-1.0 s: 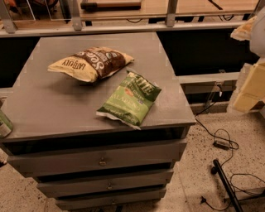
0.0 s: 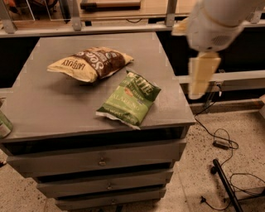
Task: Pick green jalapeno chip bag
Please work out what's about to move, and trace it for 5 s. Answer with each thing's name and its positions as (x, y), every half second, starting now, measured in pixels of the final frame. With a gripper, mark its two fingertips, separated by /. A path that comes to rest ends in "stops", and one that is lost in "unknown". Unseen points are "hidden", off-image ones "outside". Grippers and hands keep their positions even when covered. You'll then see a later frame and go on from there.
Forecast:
green jalapeno chip bag: (130, 99) (130, 99) (130, 99) (130, 99) (128, 99) (127, 98) (128, 98) (128, 98) (132, 99) (134, 96) (130, 92)
robot gripper with yellow fingers: (194, 98)/(173, 33) (173, 101)/(140, 47) (158, 109)/(115, 65) (151, 116)/(104, 79) (143, 117)/(106, 87) (137, 116)/(110, 92) (136, 115)/(112, 94) (135, 114)/(114, 95) (136, 111)/(120, 95) (138, 103)/(126, 90) (135, 97)/(124, 86)

